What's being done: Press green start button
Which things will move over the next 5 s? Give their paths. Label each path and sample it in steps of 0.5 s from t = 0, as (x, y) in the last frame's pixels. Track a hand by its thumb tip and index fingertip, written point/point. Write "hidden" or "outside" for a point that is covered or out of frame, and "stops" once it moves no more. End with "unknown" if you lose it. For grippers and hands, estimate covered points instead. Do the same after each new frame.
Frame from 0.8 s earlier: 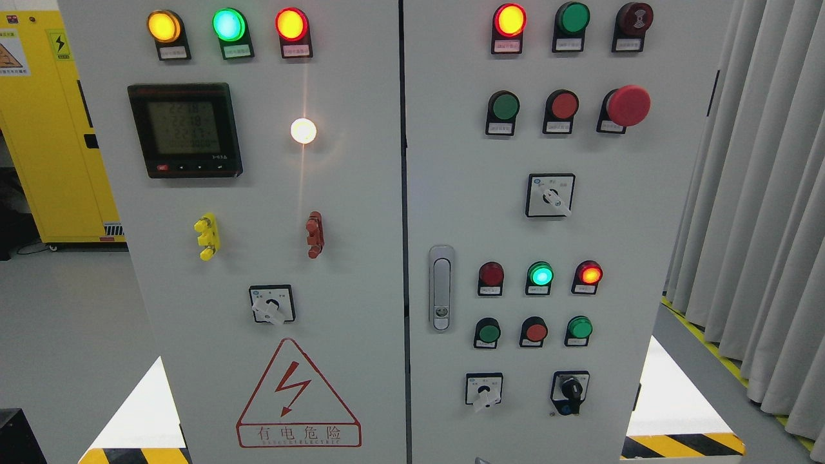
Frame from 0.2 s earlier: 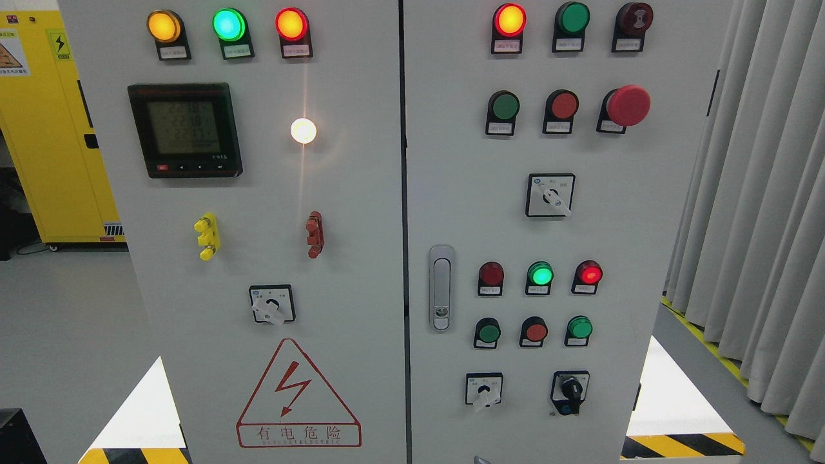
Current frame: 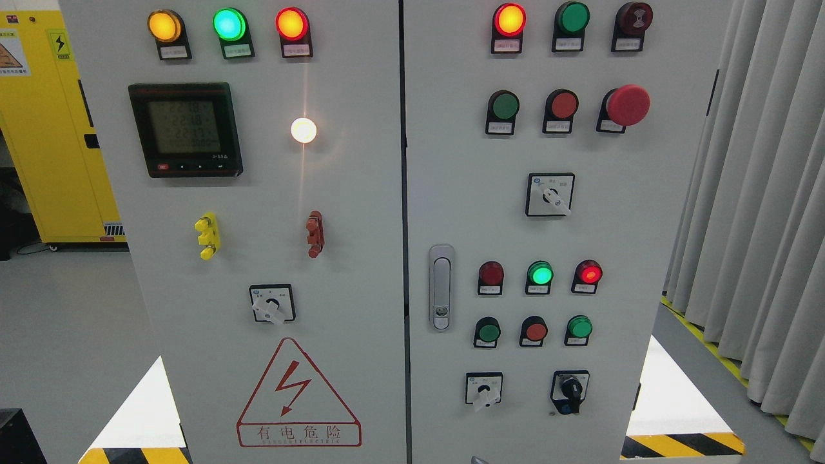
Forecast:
gray robot hand: (467, 463)/(473, 458) (467, 463)/(474, 440) (478, 443)/(483, 379) (487, 404)/(485, 340) (489, 393)/(485, 333) (490, 391)/(487, 334) (491, 391)/(490, 335) (491, 391)/(490, 335) (494, 391)/(491, 333) (501, 407)/(501, 347) (506, 420)/(510, 356)

